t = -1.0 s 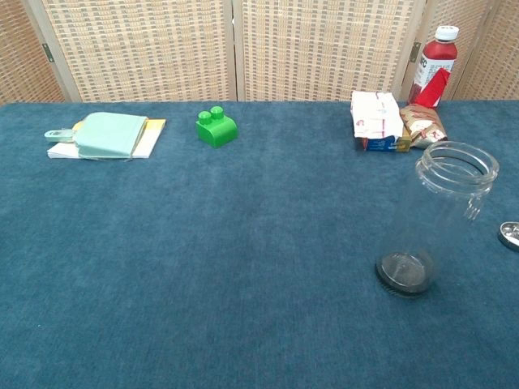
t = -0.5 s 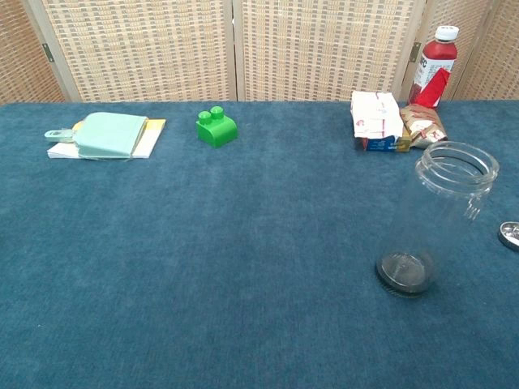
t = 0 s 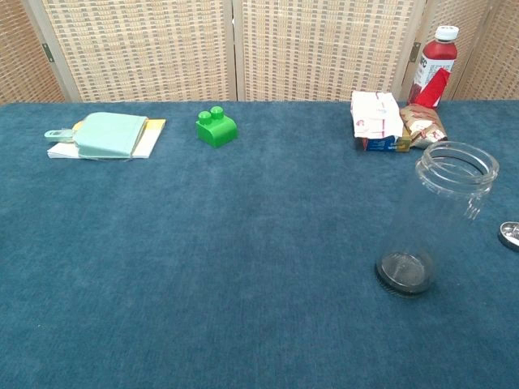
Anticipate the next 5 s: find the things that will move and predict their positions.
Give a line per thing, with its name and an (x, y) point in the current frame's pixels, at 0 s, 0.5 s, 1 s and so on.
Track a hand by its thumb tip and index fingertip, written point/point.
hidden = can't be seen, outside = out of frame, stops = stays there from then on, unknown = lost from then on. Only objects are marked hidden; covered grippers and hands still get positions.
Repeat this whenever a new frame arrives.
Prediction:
round metal tea strainer: (515, 237) (515, 237) (515, 237) (515, 237) (515, 237) (515, 237) (516, 238) (517, 243) (517, 232) (515, 195) (496, 142)
right robot hand: outside outside outside (517, 229)/(517, 207) (517, 235)/(517, 216) (517, 236)/(515, 224) (517, 236)/(515, 228) (517, 236)/(517, 230) (517, 222)/(517, 217) (514, 184)/(516, 178) (490, 130)/(501, 121)

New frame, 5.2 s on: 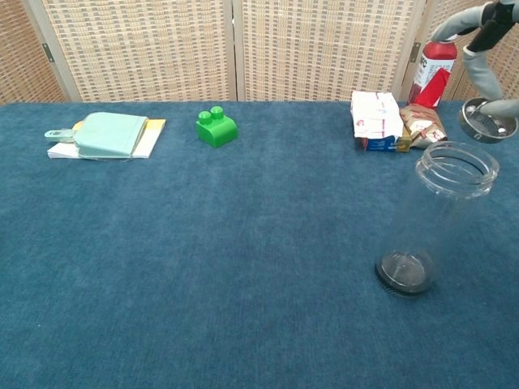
round metal tea strainer: (488, 121) (470, 124) (457, 151) (456, 166) (454, 172) stops
right robot hand: (481, 109)/(495, 99) (462, 112)/(478, 102) (451, 139)/(464, 129) (464, 153)/(455, 140) (474, 145)/(438, 122) (502, 151)/(450, 119) (517, 177)/(470, 144) (511, 190)/(457, 159) (514, 166)/(466, 131) (517, 146)/(475, 108) outside

